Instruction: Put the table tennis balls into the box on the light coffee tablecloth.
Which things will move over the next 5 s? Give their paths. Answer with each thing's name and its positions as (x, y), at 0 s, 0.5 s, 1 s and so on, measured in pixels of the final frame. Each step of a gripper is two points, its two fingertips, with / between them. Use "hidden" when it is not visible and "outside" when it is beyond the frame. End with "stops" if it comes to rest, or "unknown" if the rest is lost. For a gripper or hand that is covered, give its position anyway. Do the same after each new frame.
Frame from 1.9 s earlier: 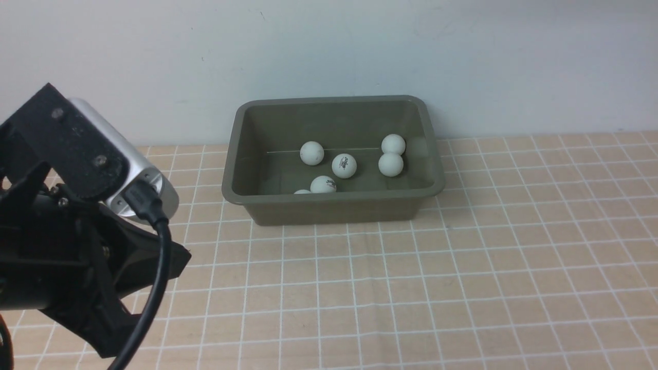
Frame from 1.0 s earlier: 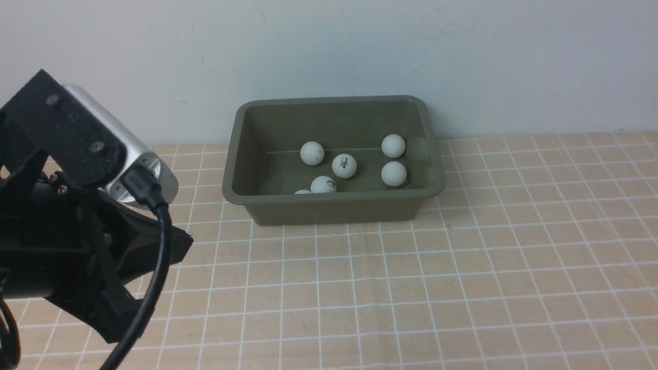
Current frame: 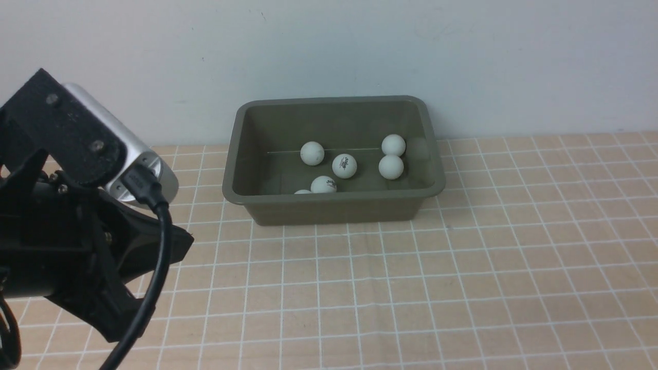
robot's left gripper: (183, 245)/(183, 245) (190, 245)/(190, 245) (215, 235)/(215, 235) (197, 190)/(197, 190) outside outside outside outside outside stops

